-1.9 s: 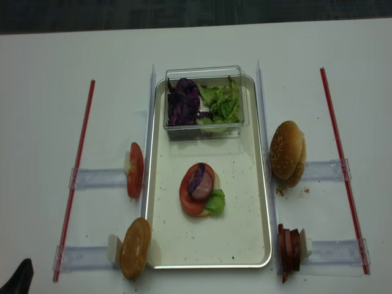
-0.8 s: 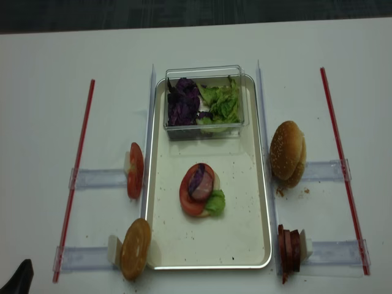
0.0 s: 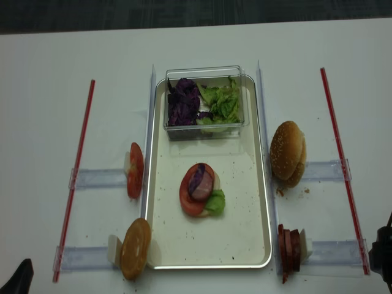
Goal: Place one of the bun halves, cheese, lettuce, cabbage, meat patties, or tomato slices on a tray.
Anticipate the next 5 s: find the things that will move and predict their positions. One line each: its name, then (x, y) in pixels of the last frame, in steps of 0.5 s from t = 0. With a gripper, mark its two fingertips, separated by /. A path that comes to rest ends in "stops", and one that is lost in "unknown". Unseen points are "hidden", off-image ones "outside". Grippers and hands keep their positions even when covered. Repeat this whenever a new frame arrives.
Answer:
right gripper: (374, 270)/(391, 270) (372, 269)/(391, 269) (356, 201)/(391, 201) (342, 144)/(390, 144) (331, 131)/(379, 130) (301, 133)/(348, 132) (270, 132)/(316, 129) (267, 137)/(309, 135) (264, 143)/(303, 141) (263, 144)/(301, 142) (264, 147)/(299, 146)

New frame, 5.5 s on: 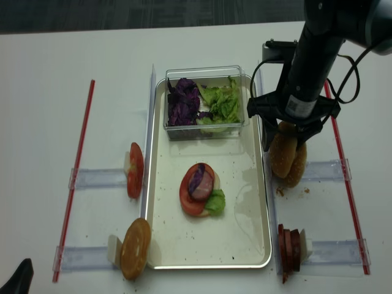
sesame bun top: (284, 149) (282, 149) (282, 147) (276, 141) (260, 138) (235, 138) (211, 138) (199, 146) (198, 161) (197, 174) (199, 178)
right gripper: (265, 151)/(296, 150) (275, 151)/(288, 150) (277, 149)/(289, 148) (270, 144)/(283, 144) (255, 141)/(268, 141) (232, 141)/(244, 141) (209, 140)/(221, 141) (197, 148)/(209, 148) (196, 162)/(208, 161) (194, 174)/(208, 174) (192, 176)/(212, 177)

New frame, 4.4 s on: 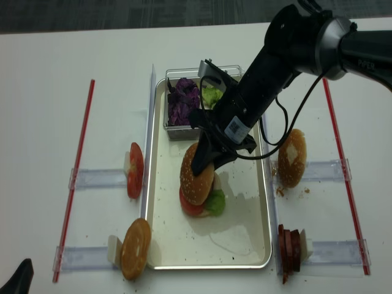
sesame bun top: (197, 174) (199, 177) (201, 182) (203, 184) stops
right gripper: (195, 174)/(207, 173) (192, 176)/(212, 177) (187, 176)/(220, 180) (188, 179)/(224, 184) (196, 174)/(230, 180) (201, 170)/(235, 177) (199, 153)/(234, 161) (198, 137)/(234, 145) (213, 133)/(252, 136) (255, 143)/(297, 129) (282, 130)/(329, 120)

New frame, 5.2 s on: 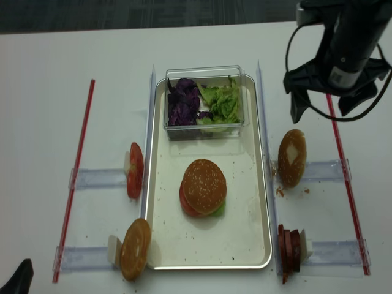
right gripper: (295, 122)/(343, 115) (317, 115)/(366, 114) (340, 108)/(390, 112) (354, 143)/(391, 144) (370, 170)/(391, 170) (375, 232)/(391, 233) (383, 255)/(391, 255) outside outside outside outside

